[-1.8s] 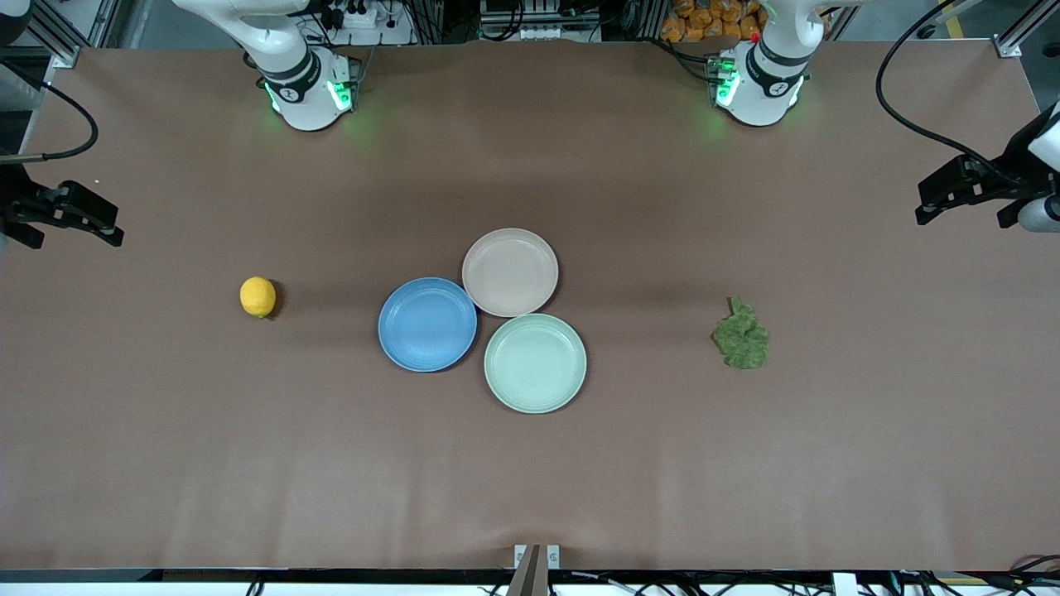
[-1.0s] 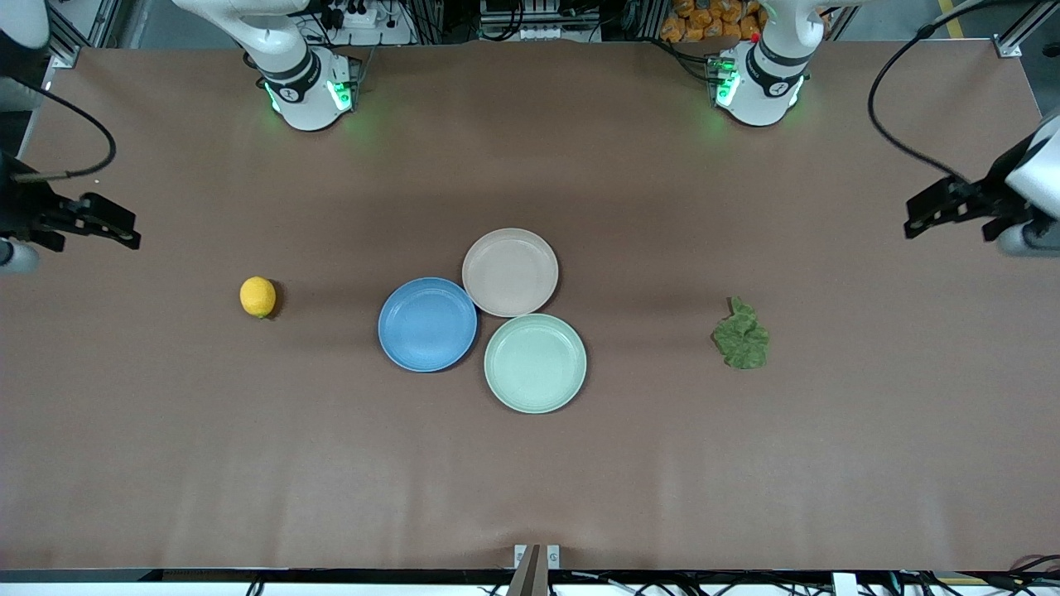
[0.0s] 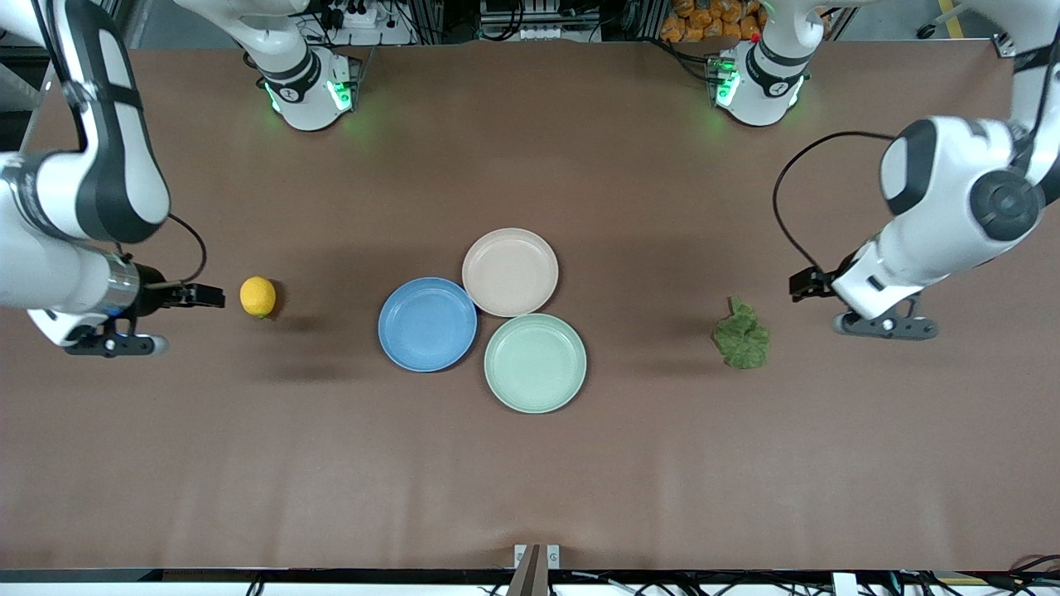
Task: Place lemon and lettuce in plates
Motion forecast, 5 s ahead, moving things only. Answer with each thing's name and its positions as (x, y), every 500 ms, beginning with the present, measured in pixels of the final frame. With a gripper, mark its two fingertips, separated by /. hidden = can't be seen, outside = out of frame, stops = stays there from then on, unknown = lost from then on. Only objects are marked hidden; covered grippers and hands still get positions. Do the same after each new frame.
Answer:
yellow lemon: (257, 296) (257, 296) (257, 296) (256, 296) (256, 294) (255, 293) (259, 292) (280, 296) (301, 300) (366, 301) (423, 305)
green lettuce leaf: (742, 336) (742, 336) (742, 336) (742, 336) (742, 336) (742, 338) (743, 341) (741, 343) (739, 344) (714, 337) (675, 322)
robot's left gripper: (798, 298)/(851, 302) (767, 315)/(815, 320) (738, 319)/(782, 325) (733, 320)/(777, 325) (729, 323)/(770, 327) (736, 328)/(755, 330) (749, 336)/(751, 336) (752, 339)/(754, 339) (744, 334)/(746, 334) (720, 323)/(721, 323) (676, 308)/(678, 307)
robot's right gripper: (169, 302)/(219, 301) (194, 309)/(241, 309) (220, 305)/(263, 305) (229, 302)/(270, 301) (222, 305)/(262, 303) (237, 301)/(276, 301) (236, 293)/(274, 293) (242, 291)/(269, 292) (257, 308)/(285, 305) (359, 298)/(389, 295) (414, 313)/(442, 310)

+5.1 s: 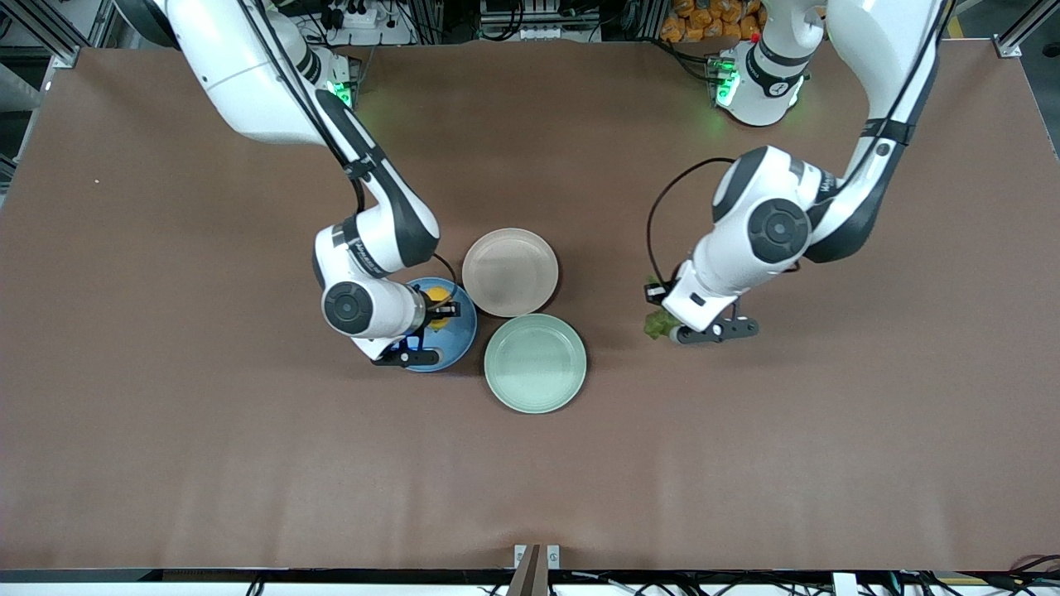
green lettuce leaf: (664, 318) (605, 301) (549, 285) (536, 283) (522, 281) (513, 280) stops
robot's left gripper: (664, 302)/(666, 302) (608, 286)/(610, 286) (547, 276)/(548, 275) (505, 270)/(506, 269) (501, 262)/(503, 261) (507, 272)/(532, 264) (553, 284)/(602, 272) (643, 292)/(701, 283) (724, 283)/(787, 271) (816, 271)/(885, 267) (858, 259)/(927, 254)
robot's right gripper: (423, 311)/(451, 310) (418, 320)/(449, 321) (387, 336)/(432, 336) (278, 352)/(331, 351) (173, 310)/(235, 308) (75, 266)/(144, 267) (58, 249)/(130, 248) (64, 245)/(135, 244) (74, 245)/(145, 242) (74, 244)/(145, 241) (62, 236)/(135, 234)

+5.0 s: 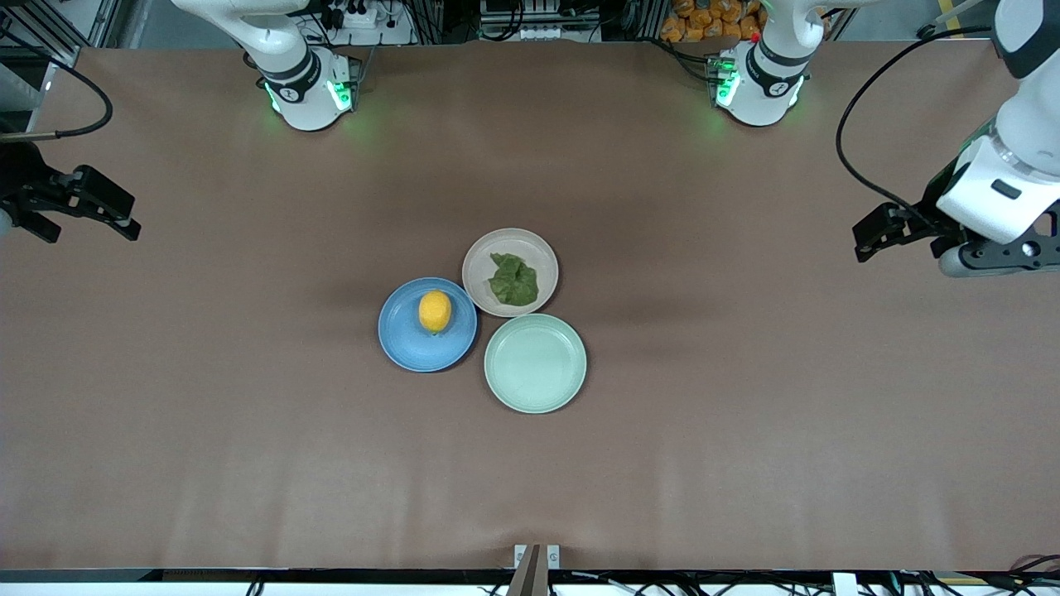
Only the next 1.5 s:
robot's left gripper: (860, 257)/(929, 252) (875, 239)/(944, 233) (895, 230)/(964, 220) (905, 217)/(975, 207)

